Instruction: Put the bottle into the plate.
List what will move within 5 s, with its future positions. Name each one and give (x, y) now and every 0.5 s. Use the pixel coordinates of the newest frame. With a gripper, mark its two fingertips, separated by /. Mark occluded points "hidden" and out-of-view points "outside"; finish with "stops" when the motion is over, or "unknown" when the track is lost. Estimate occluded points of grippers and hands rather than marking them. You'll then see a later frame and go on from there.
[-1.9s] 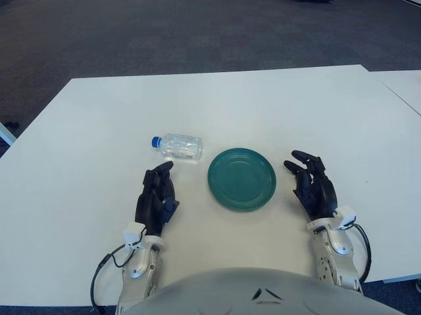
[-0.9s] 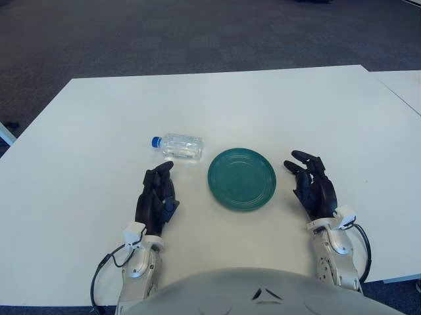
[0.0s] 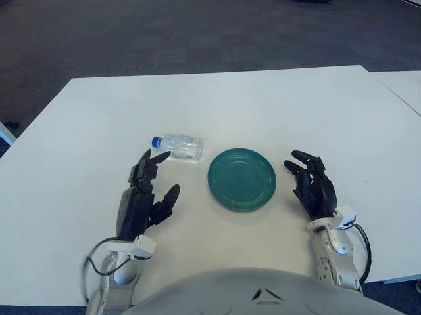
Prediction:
clear plastic bottle with blue cap: (178, 146) (178, 146) (178, 146) (178, 146) (178, 146) (178, 145) (179, 144) (180, 141) (177, 136) (175, 133) (175, 133)
left gripper: (178, 185)/(170, 152) (193, 185)/(184, 135) (197, 180)/(194, 127) (198, 176)/(197, 124) (200, 171)/(199, 123) (202, 168)/(201, 123) (204, 164)/(202, 121) (205, 156)/(204, 116) (202, 152)/(199, 121) (198, 147)/(194, 121) (196, 149)/(195, 124)
right gripper: (295, 191)/(285, 162) (294, 188)/(285, 159) (294, 186)/(285, 158) (294, 187)/(285, 158) (293, 189)/(284, 159) (293, 191)/(284, 161) (294, 195)/(284, 163) (298, 197)/(286, 165) (305, 201)/(291, 168) (313, 198)/(298, 167) (314, 194)/(298, 165)

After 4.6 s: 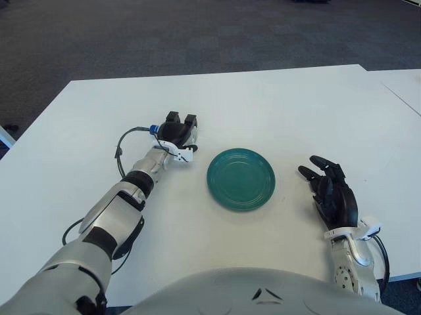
clear plastic bottle with blue cap: (175, 133) (176, 133) (180, 137) (198, 138) (216, 138) (227, 132) (229, 123) stops
left gripper: (197, 147)/(194, 121) (195, 150)/(196, 125) (197, 157)/(201, 130) (201, 156)/(209, 131) (205, 155)/(217, 132) (209, 154)/(222, 133) (212, 156)/(228, 135) (215, 156)/(230, 136) (218, 151)/(226, 133) (220, 149)/(222, 125) (218, 148)/(216, 118)
right gripper: (314, 197)/(299, 167) (314, 193)/(298, 164) (315, 193)/(299, 164) (314, 192)/(298, 164) (313, 191)/(298, 164) (311, 191)/(297, 165) (310, 191)/(295, 163) (309, 190)/(294, 162) (308, 190)/(293, 162) (307, 191)/(293, 161) (305, 193)/(291, 162)

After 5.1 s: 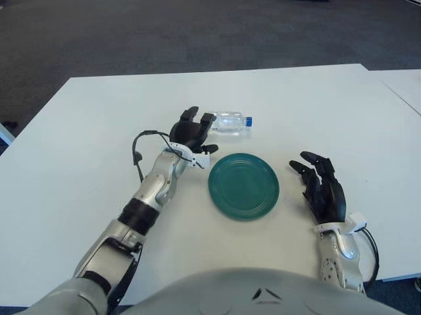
left gripper: (218, 148)/(214, 117) (222, 153)/(220, 119) (228, 149)/(226, 112) (231, 146)/(229, 108) (232, 145)/(232, 105) (234, 144)/(234, 102) (231, 141)/(231, 101) (228, 138)/(228, 101) (228, 136)/(228, 101) (229, 138)/(230, 106) (228, 138)/(232, 110)
right gripper: (304, 194)/(290, 162) (297, 199)/(284, 165) (293, 202)/(280, 167) (291, 203)/(278, 167) (290, 203)/(277, 167) (289, 203)/(276, 167) (288, 204)/(274, 168) (288, 205)/(273, 168) (284, 207)/(271, 169) (282, 212)/(270, 171) (275, 219)/(262, 173)

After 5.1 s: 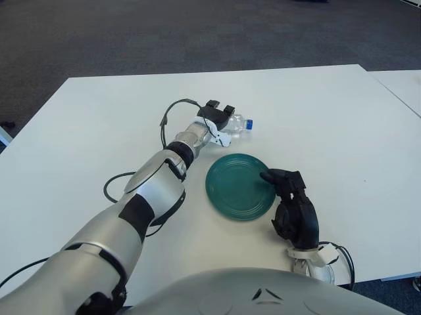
clear plastic bottle with blue cap: (230, 123) (228, 130) (227, 133) (227, 134) (227, 134) (227, 135) (227, 136) (225, 136) (227, 134) (234, 130) (240, 126)
left gripper: (228, 138)/(233, 110) (226, 140)/(233, 115) (225, 141)/(233, 117) (224, 142)/(233, 118) (223, 143)/(232, 118) (222, 144)/(232, 120) (222, 144)/(231, 120) (221, 144)/(231, 119) (222, 143)/(235, 118) (228, 141)/(244, 113) (234, 138)/(252, 108)
right gripper: (273, 221)/(261, 174) (268, 226)/(256, 176) (268, 230)/(254, 178) (269, 233)/(255, 181) (272, 234)/(257, 184) (277, 231)/(263, 183) (280, 230)/(267, 183) (284, 229)/(271, 183) (286, 227)/(274, 181) (288, 223)/(277, 177) (290, 219)/(281, 174)

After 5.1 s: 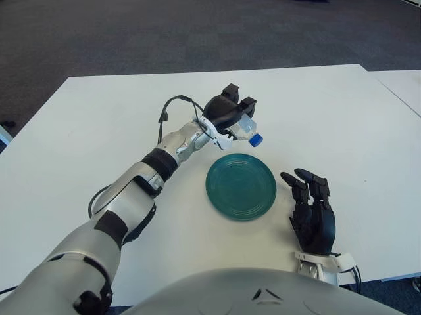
clear plastic bottle with blue cap: (241, 125) (239, 145) (237, 158) (239, 163) (243, 171) (248, 181) (250, 184) (253, 174) (247, 177) (243, 168) (236, 158)
round green plate: (241, 186) (241, 186) (241, 186) (241, 186) (241, 186) (246, 194) (248, 196) (254, 189) (263, 196) (265, 184) (276, 172)
left gripper: (235, 138)/(253, 107) (229, 157)/(250, 126) (227, 169)/(248, 139) (228, 174)/(250, 143) (232, 182)/(254, 150) (237, 194)/(262, 161) (239, 196)/(264, 163) (249, 189)/(259, 152) (246, 193)/(259, 147) (249, 192)/(263, 145) (247, 189)/(262, 142)
right gripper: (291, 219)/(282, 173) (294, 212)/(286, 170) (301, 208)/(294, 169) (309, 206)/(302, 169) (315, 207)/(307, 171) (316, 203)/(307, 171) (314, 197)/(308, 169) (314, 196)/(307, 168) (313, 195)/(307, 166) (310, 194)/(305, 165) (309, 187)/(307, 162)

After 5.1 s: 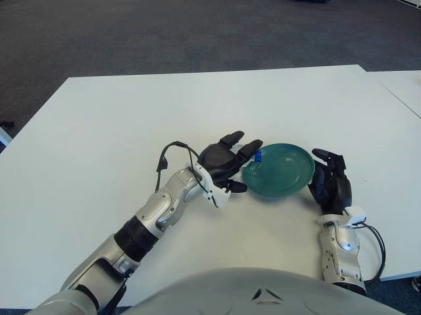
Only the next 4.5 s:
clear plastic bottle with blue cap: (235, 156) (229, 147) (229, 141) (230, 141) (231, 141) (231, 141) (230, 140) (230, 139) (231, 137) (233, 135)
round green plate: (278, 170) (278, 164) (277, 161) (276, 160) (276, 160) (276, 161) (271, 162) (270, 163) (268, 162) (267, 161)
left gripper: (247, 188)/(261, 141) (246, 188)/(261, 141) (245, 187)/(260, 140) (238, 176)/(251, 131) (232, 160)/(243, 118) (237, 136)/(247, 97) (230, 136)/(240, 99) (232, 136)/(240, 102) (233, 142)/(241, 110) (233, 148)/(241, 118)
right gripper: (309, 186)/(307, 161) (309, 184)/(307, 159) (309, 183)/(307, 158) (308, 182)/(307, 158) (308, 183)/(306, 158) (306, 184)/(305, 159) (302, 188)/(303, 161) (301, 189)/(302, 161) (300, 191)/(301, 162) (300, 194)/(300, 164)

